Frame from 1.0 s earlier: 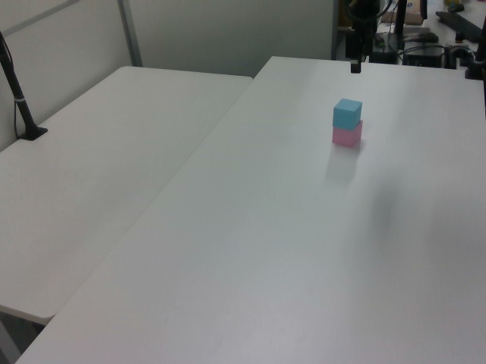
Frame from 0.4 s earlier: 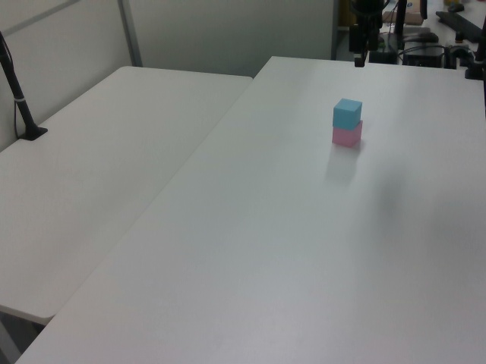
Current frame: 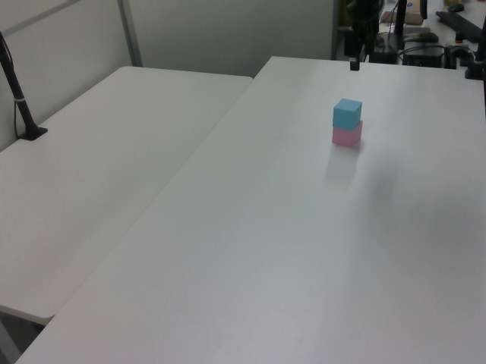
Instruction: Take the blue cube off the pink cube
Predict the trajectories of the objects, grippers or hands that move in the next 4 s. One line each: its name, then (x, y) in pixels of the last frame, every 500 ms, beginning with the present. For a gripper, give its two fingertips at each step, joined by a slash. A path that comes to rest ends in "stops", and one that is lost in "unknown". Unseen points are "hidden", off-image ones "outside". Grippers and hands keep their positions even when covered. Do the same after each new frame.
blue cube: (347, 115) (347, 115) (347, 115) (347, 115) (345, 114) (342, 113) (330, 132) (320, 156) (319, 164)
gripper: (369, 58)/(355, 73) (363, 75)/(350, 89) (356, 95)/(344, 108) (356, 106)/(345, 119) (351, 112)/(344, 122) (351, 108)/(343, 117) (334, 131)/(327, 141) (326, 153)/(317, 167) (332, 119)/(320, 136)

